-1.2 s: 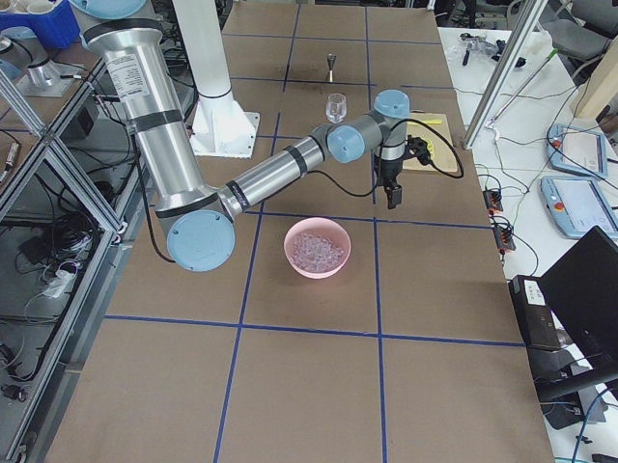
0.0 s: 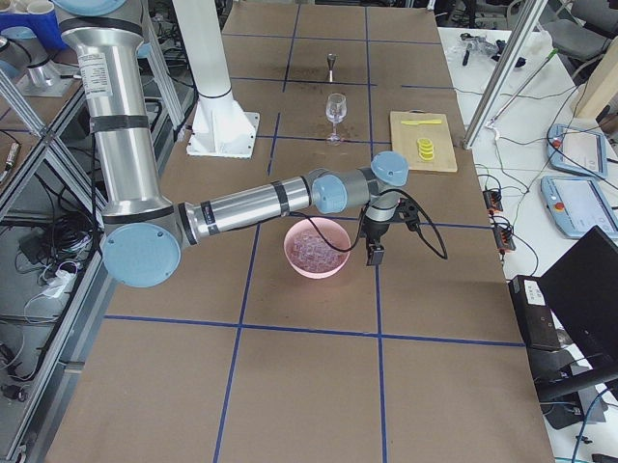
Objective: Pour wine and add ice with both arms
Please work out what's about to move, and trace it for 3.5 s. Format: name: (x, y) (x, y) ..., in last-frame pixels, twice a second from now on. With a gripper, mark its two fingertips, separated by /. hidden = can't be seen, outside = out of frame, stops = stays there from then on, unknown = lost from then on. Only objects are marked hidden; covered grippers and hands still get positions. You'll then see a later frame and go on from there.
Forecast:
robot's right gripper: (361, 241)/(367, 267) (358, 255)/(362, 283) (353, 278)/(356, 310) (354, 300)/(358, 335) (352, 300)/(355, 336) (351, 297)/(353, 334) stops

